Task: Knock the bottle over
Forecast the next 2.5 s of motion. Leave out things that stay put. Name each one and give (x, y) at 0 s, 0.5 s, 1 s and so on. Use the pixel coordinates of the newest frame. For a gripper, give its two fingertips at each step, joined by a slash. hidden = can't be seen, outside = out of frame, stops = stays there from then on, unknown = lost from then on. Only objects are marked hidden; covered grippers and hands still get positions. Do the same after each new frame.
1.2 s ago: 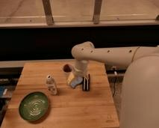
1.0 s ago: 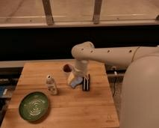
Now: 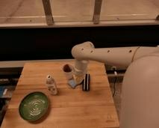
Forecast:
robot's right gripper: (77, 83)/(78, 83) (73, 88)/(74, 88) (64, 93)/(65, 93) (56, 94)/(57, 93) (53, 89)/(54, 89) (56, 81)/(57, 80)

